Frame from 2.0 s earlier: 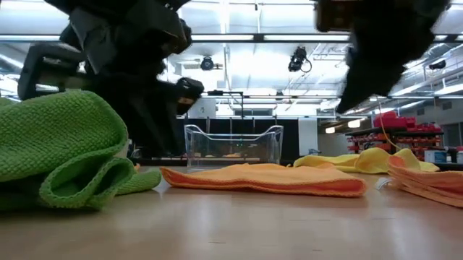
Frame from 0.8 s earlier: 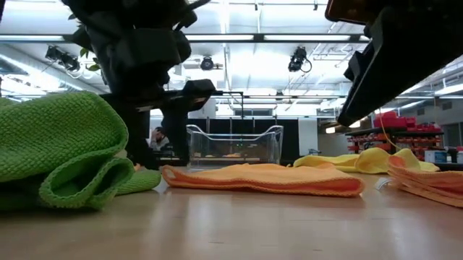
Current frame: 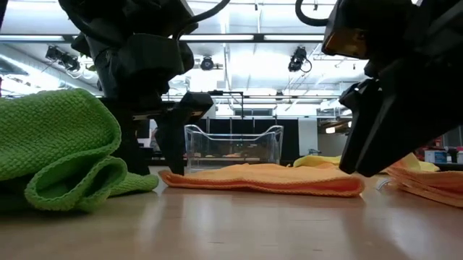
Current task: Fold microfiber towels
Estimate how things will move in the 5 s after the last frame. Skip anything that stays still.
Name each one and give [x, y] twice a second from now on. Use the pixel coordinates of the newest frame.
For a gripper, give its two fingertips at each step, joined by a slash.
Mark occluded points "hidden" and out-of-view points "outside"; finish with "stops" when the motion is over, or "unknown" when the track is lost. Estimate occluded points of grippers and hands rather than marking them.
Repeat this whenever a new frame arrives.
folded orange towel: [263, 179] [263, 179] [264, 180] [265, 173] [266, 162] [266, 151] [268, 164] [267, 171] [266, 172] [267, 172] [271, 172]
robot's left gripper: [182, 180]/[153, 189] [192, 176]/[167, 186] [185, 184]/[175, 188] [179, 184]/[178, 185] [165, 81]/[164, 80] [201, 118]/[202, 117] [202, 152]/[202, 151] [197, 150]/[202, 145] [209, 137]/[210, 137] [205, 175]/[205, 175] [231, 117]/[231, 116]
robot's right gripper: [363, 174]/[346, 172] [366, 176]/[345, 171] [360, 205]/[340, 196] [360, 194]/[357, 193] [364, 75]/[364, 77] [333, 136]/[334, 136] [319, 151]/[319, 151] [303, 139]/[311, 145] [326, 139]/[326, 140] [334, 183]/[334, 183] [313, 147]/[314, 147]

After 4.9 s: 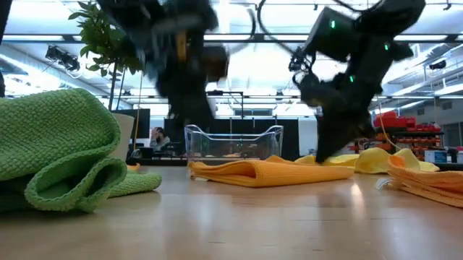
folded orange towel: [269, 172] [279, 173] [289, 174] [291, 175] [292, 176] [300, 176] stops
robot's left gripper: [220, 127]/[221, 127] [221, 170]/[221, 170] [236, 169]/[237, 169] [253, 144]/[253, 143] [243, 163]/[243, 163] [241, 140]/[241, 140] [249, 135]/[249, 132] [241, 137]/[251, 126] [239, 165]/[254, 152] [241, 179]/[252, 169] [249, 178]/[250, 177]
robot's right gripper: [318, 161]/[318, 161] [325, 165]/[326, 165] [320, 172]/[320, 172] [323, 149]/[324, 149] [333, 185]/[333, 186] [325, 118]/[325, 119] [350, 124]/[349, 129] [326, 137]/[335, 147] [322, 161]/[336, 172] [314, 166]/[327, 177] [321, 173]/[323, 174]

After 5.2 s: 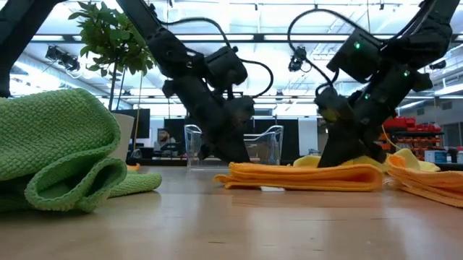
folded orange towel: [300, 176] [272, 155] [267, 153] [261, 151] [248, 154] [246, 156] [249, 163] [247, 176] stops
green towel: [54, 152] [54, 152] [54, 152] [54, 152] [54, 152] [54, 152] [54, 152] [54, 152] [54, 152] [61, 161] [60, 161]
robot's left gripper: [250, 169]/[251, 169] [244, 117]/[244, 117] [239, 117]/[239, 116] [238, 112]/[238, 111] [204, 117]/[203, 117] [215, 119]/[214, 119] [231, 117]/[232, 115] [236, 108]/[238, 99] [256, 153]/[251, 155] [257, 183]/[251, 196] [249, 199]/[246, 209]
robot's right gripper: [320, 168]/[320, 168] [315, 133]/[315, 133] [323, 115]/[323, 115] [310, 97]/[310, 97] [280, 105]/[281, 105] [308, 107]/[309, 107] [310, 131]/[310, 132] [314, 152]/[316, 153] [327, 109]/[325, 117] [355, 128]/[334, 126] [343, 168]/[321, 160]

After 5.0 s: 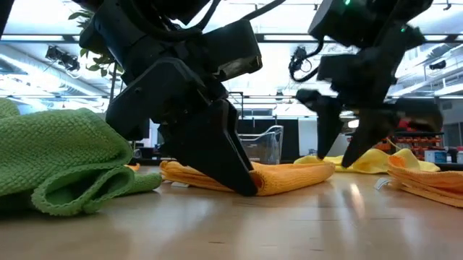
folded orange towel: [250, 177] [274, 138] [298, 99] [434, 4] [456, 42] [458, 71] [449, 117] [437, 147] [435, 152] [432, 157] [431, 159]
robot's left gripper: [249, 199]/[246, 209] [245, 211]/[245, 214] [266, 75]/[266, 74] outside outside outside [415, 128]/[417, 126] [375, 155]/[396, 140] [374, 101]/[407, 72] [402, 131]/[427, 113] [393, 134]/[414, 119]
robot's right gripper: [343, 168]/[321, 160] [332, 181]/[327, 179] [354, 108]/[354, 108] outside outside outside outside outside outside outside outside

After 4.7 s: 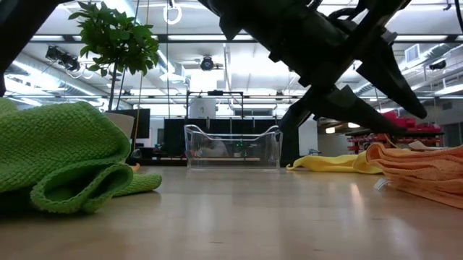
robot's left gripper: [399, 133]/[423, 115] [389, 137]/[409, 123] [388, 162]/[408, 151] [388, 162]/[407, 151] [387, 161]/[406, 150] [392, 161]/[412, 149] [421, 126]/[426, 122] [393, 152]/[395, 151] [388, 150]/[390, 149] [362, 105]/[363, 104] [151, 99]/[154, 100]

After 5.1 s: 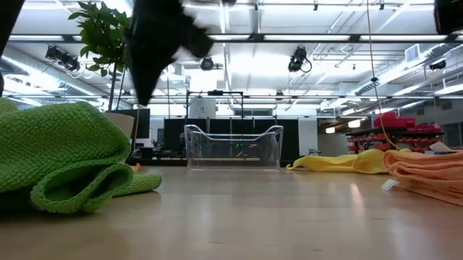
unfolded orange towel: [109, 166] [109, 166] [109, 166] [109, 166] [109, 166] [134, 153] [232, 134] [250, 152] [228, 166] [231, 168] [237, 171]
robot's left gripper: [137, 107]/[140, 108] [128, 158]/[138, 161] [125, 177]/[136, 180] [154, 148]/[160, 148] [116, 165]/[137, 167] [143, 157]/[144, 157] outside [184, 108]/[185, 107] [175, 120]/[178, 112] [174, 107]/[180, 84] [154, 135]/[165, 122]
robot's right gripper: outside [424, 85]/[425, 87] [386, 80]/[387, 82] [384, 80]/[385, 82] [386, 82]/[387, 84] [386, 83]/[387, 85] [376, 78]/[377, 81] [365, 89]/[370, 101] [384, 146]/[386, 152] [389, 156]/[389, 157] [381, 154]/[381, 154]

